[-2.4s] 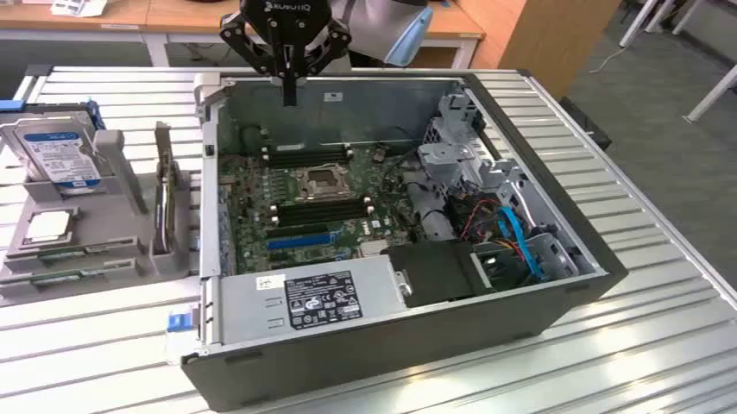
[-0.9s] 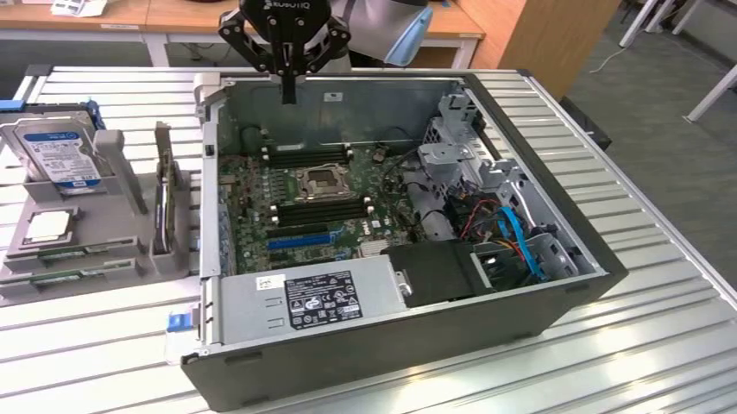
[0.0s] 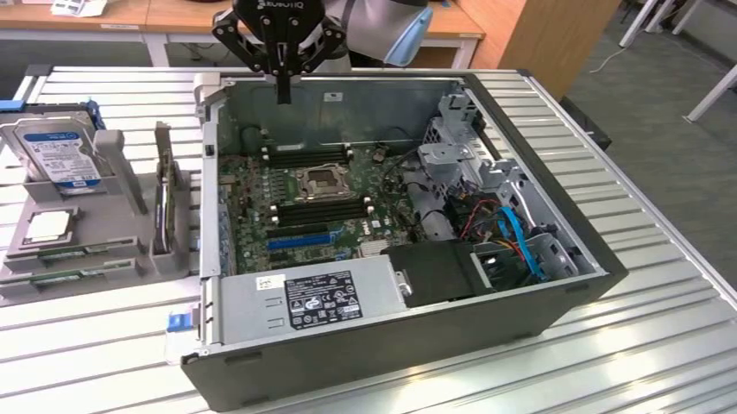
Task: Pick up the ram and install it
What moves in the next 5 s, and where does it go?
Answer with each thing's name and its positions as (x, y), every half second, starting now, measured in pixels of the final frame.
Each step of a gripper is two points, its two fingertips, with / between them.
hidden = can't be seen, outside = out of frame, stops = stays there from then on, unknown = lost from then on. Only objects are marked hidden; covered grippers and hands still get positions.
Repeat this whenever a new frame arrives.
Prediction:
black Robotiq gripper: (281, 102)/(288, 102) (277, 103)/(284, 103) (273, 103)/(280, 103) (269, 103)/(276, 103) (265, 103)/(272, 103) (261, 103)/(267, 103) (256, 103)/(263, 103) (252, 103)/(259, 103) (248, 103)/(254, 103) (244, 103)/(251, 103) (240, 104)/(246, 104)

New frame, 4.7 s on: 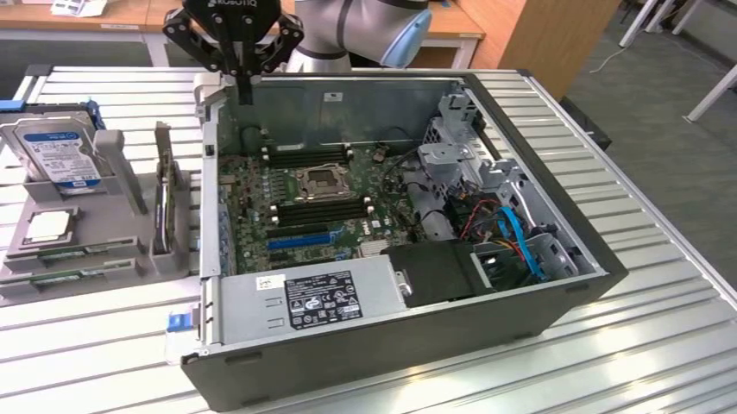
black Robotiq gripper: (243, 103)/(250, 103) (237, 104)/(244, 104) (231, 105)/(238, 105) (226, 105)/(233, 105) (220, 105)/(227, 105) (214, 105)/(221, 105) (208, 105)/(215, 105) (202, 105)/(210, 105) (196, 106)/(204, 106) (190, 106)/(198, 106) (184, 106)/(192, 106)

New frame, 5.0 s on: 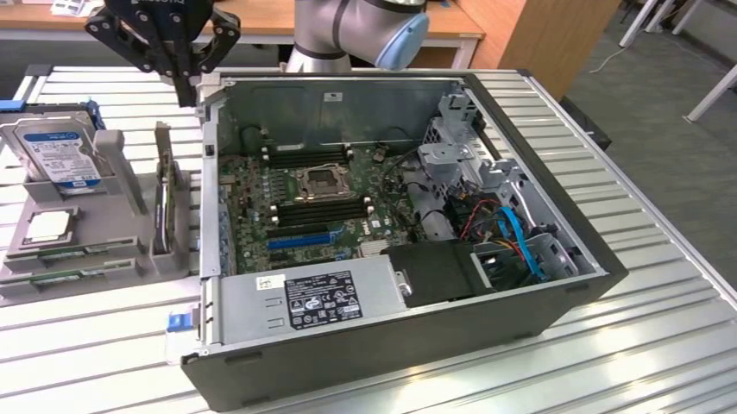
black Robotiq gripper: (184, 106)/(192, 106) (177, 106)/(185, 106) (169, 107)/(177, 107) (162, 107)/(170, 107) (156, 107)/(164, 107) (153, 107)/(161, 107) (149, 107)/(157, 107) (146, 107)/(154, 107) (141, 107)/(149, 107) (135, 108)/(143, 108) (127, 108)/(135, 108)

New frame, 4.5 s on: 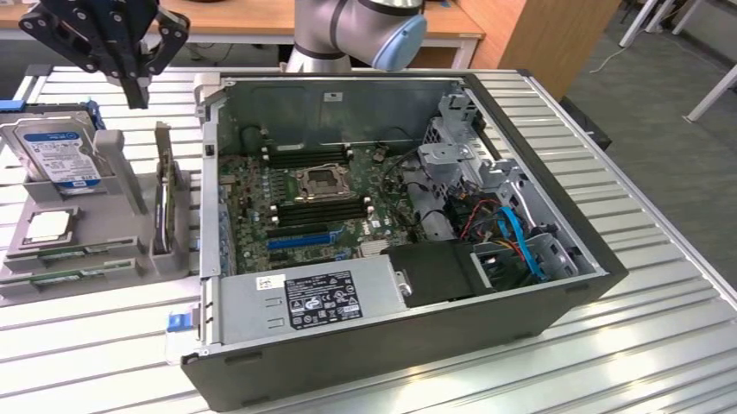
black Robotiq gripper: (135, 108)/(143, 108) (127, 108)/(135, 108) (118, 108)/(127, 108) (109, 109)/(118, 109) (101, 109)/(109, 109) (92, 109)/(100, 109) (83, 110)/(91, 110) (73, 110)/(81, 110) (64, 110)/(72, 110) (54, 110)/(63, 110) (45, 112)/(53, 112)

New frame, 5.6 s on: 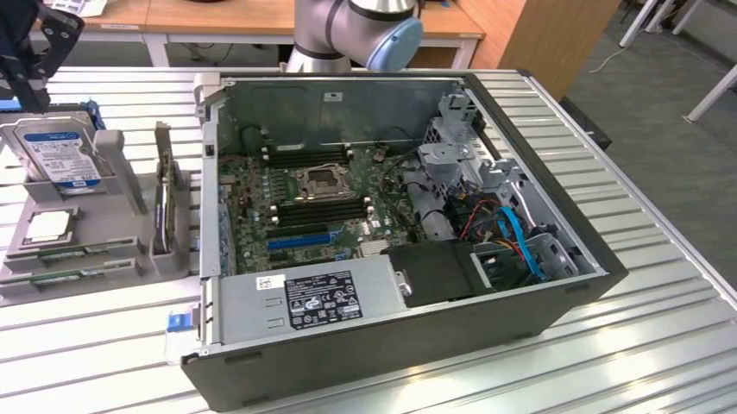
black Robotiq gripper: (32, 112)/(40, 112) (23, 112)/(31, 112) (14, 113)/(22, 113) (10, 113)/(18, 113) (9, 114)/(17, 114) (8, 116)/(16, 116) (7, 118)/(15, 118) stops

